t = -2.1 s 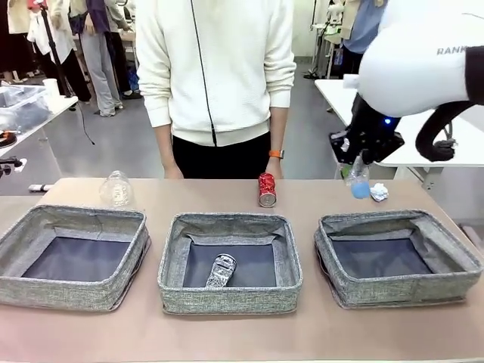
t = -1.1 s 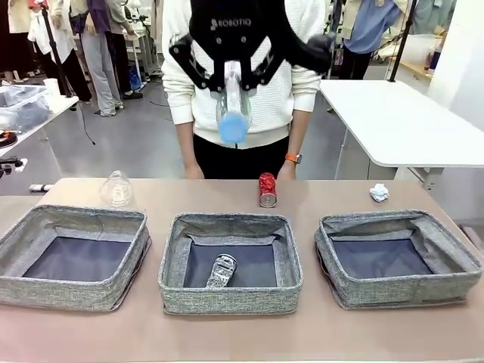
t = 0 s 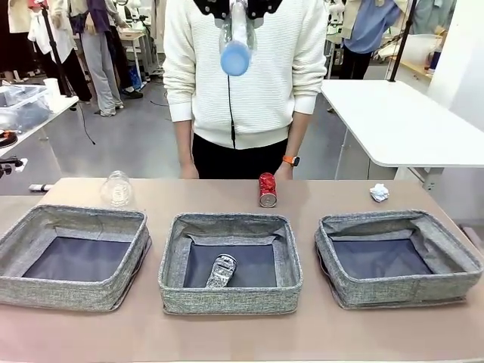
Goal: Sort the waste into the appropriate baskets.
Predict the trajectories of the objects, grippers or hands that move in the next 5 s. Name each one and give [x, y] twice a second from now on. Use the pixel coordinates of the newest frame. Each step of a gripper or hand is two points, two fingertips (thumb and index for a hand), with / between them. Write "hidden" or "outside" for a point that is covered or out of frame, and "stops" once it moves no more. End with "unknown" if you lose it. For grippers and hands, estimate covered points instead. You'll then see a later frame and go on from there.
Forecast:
clear plastic bottle with blue cap: [237, 36] [237, 36] [236, 36] [236, 36] [236, 36] [235, 37] [172, 81] [67, 174] [66, 196] [68, 218] [72, 219]
human hand on the left: [197, 188]/[191, 197] [197, 188]/[190, 198] [197, 187]/[190, 197] [175, 178]/[160, 188] [147, 166]/[123, 176] [138, 166]/[107, 174] [138, 166]/[108, 175] [137, 167]/[108, 175] [140, 167]/[112, 178] outside outside
robot's right gripper: [246, 43]/[231, 43] [247, 42]/[231, 42] [246, 42]/[231, 42] [246, 42]/[231, 42] [246, 42]/[231, 42] [245, 44]/[230, 44] [164, 80]/[150, 83] [63, 188]/[51, 193] [65, 196]/[53, 201] [74, 228]/[64, 232] [75, 225]/[66, 229]

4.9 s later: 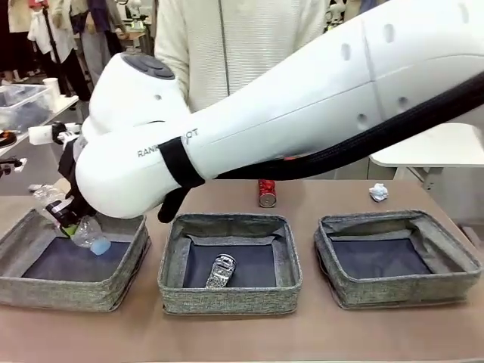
clear plastic bottle with blue cap: [70, 219] [76, 216] [75, 236] [76, 247] [79, 244] stops
human hand on the left: outside outside outside outside outside outside outside [189, 188]/[182, 198] [206, 188]/[198, 198] stops
human hand on the right: outside outside outside outside [270, 185]/[275, 195] [256, 181]/[262, 193] [257, 182]/[263, 193] [263, 183]/[269, 194] [279, 185]/[284, 195] stops
robot's right gripper: [75, 225]/[65, 229] [88, 219]/[68, 228] [92, 211]/[56, 227] [97, 205]/[55, 223] [92, 194]/[41, 198] [94, 177]/[40, 147] [97, 184]/[42, 156] [77, 154]/[37, 100] [142, 180]/[122, 137] [176, 175]/[163, 134] [284, 190]/[294, 150]

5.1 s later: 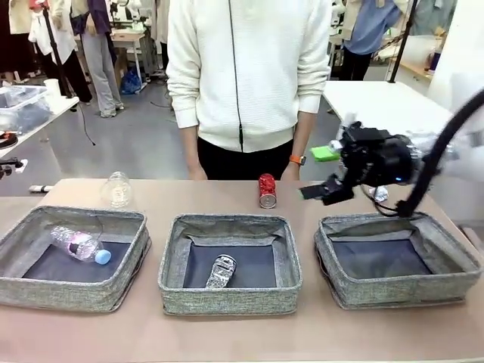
human hand on the right: [281, 186]/[286, 197] [281, 187]/[286, 197] [280, 185]/[285, 196] [278, 185]/[283, 195] [275, 181]/[281, 193] [263, 159]/[275, 177] [251, 137]/[270, 161] [247, 132]/[267, 157] stops
robot's right gripper: [301, 194]/[312, 155] [384, 165]/[391, 120] [394, 169]/[397, 123] [392, 170]/[395, 124] [392, 170]/[395, 124] [392, 170]/[395, 124] [392, 170]/[395, 124] [392, 170]/[395, 124] [343, 160]/[317, 130] [303, 147]/[266, 127] [303, 147]/[266, 127]

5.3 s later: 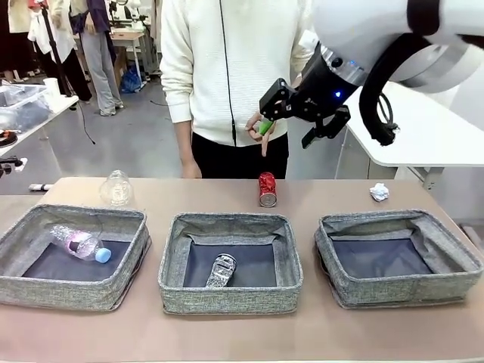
dented red can: [267, 190] [267, 190] [267, 190] [267, 190] [267, 190] [267, 190] [267, 190] [269, 189] [271, 188] [273, 186] [291, 177]
human hand on the right: [246, 129]/[264, 157] [246, 129]/[263, 157] [246, 129]/[264, 157] [247, 130]/[264, 157] [246, 130]/[263, 157] [245, 129]/[262, 157] [245, 129]/[262, 157] [245, 129]/[261, 157] [245, 129]/[262, 157] [245, 129]/[262, 157] [246, 136]/[247, 150]
robot's right gripper: [301, 145]/[262, 130] [309, 167]/[273, 158] [298, 180]/[268, 176] [286, 185]/[256, 181] [285, 181]/[257, 176] [280, 192]/[253, 188] [278, 193]/[257, 191] [271, 194]/[265, 193] [273, 197]/[266, 196] [270, 197]/[270, 197] [280, 194]/[280, 194]

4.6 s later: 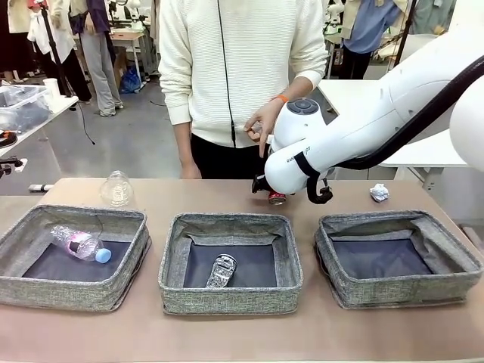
dented red can: [274, 186] [295, 175] [327, 163] [327, 163] [306, 136] [244, 89] [231, 17] [230, 11] stops
human hand on the left: [200, 188]/[193, 197] [199, 188]/[191, 198] [188, 190]/[181, 200] [179, 190]/[172, 200] [178, 190]/[171, 200] [185, 190]/[178, 200] [197, 189]/[190, 199] stops
human hand on the right: [245, 129]/[262, 157] [246, 138]/[244, 148] [271, 179]/[278, 190] [263, 178]/[270, 189] [263, 178]/[270, 190] [265, 181]/[271, 193] [272, 185]/[278, 196] [275, 186]/[281, 197] [274, 186]/[280, 197] [273, 184]/[278, 195] [263, 168]/[264, 176]
robot's right gripper: [270, 197]/[270, 197] [289, 192]/[289, 192] [319, 182]/[319, 182] [320, 182]/[320, 182] [291, 151]/[291, 151] [229, 117]/[229, 117] [216, 58]/[216, 58] [217, 50]/[217, 50] stops

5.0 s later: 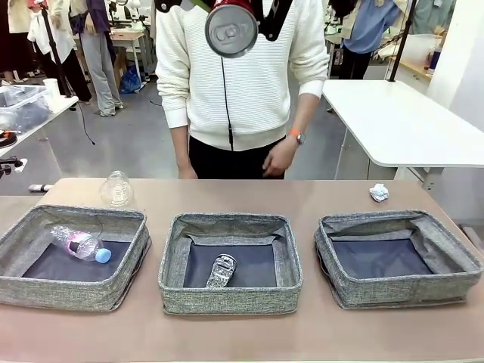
dented red can: [228, 12] [228, 12] [228, 12] [230, 29] [236, 96] [249, 197] [250, 223] [254, 244] [258, 265] [246, 265] [241, 263]
crushed silver and black can: [221, 273] [221, 273] [221, 273] [221, 273] [221, 273] [221, 273] [220, 273] [214, 273] [209, 274] [206, 274] [205, 275]
human hand on the left: [197, 189]/[190, 199] [195, 188]/[188, 198] [194, 188]/[188, 197] [194, 188]/[188, 197] [195, 188]/[188, 197] [195, 188]/[188, 197] [195, 188]/[188, 197] [194, 188]/[188, 197] [194, 188]/[187, 197] [188, 189]/[181, 198] [178, 190]/[172, 200]
human hand on the right: [263, 168]/[264, 176] [237, 162]/[248, 180] [221, 158]/[239, 184] [221, 158]/[240, 185] [223, 159]/[241, 186] [223, 160]/[241, 187] [223, 160]/[241, 187] [224, 161]/[242, 188] [224, 161]/[243, 188] [231, 155]/[246, 179] [268, 178]/[275, 190]
robot's right gripper: [215, 52]/[215, 52] [215, 52]/[215, 52] [215, 52]/[215, 52] [215, 52]/[215, 52] [232, 192]/[232, 192] [242, 244]/[242, 244] [238, 244]/[236, 243] [254, 245]/[221, 240] [258, 245]/[220, 239] [258, 241]/[218, 233] [248, 214]/[219, 174]

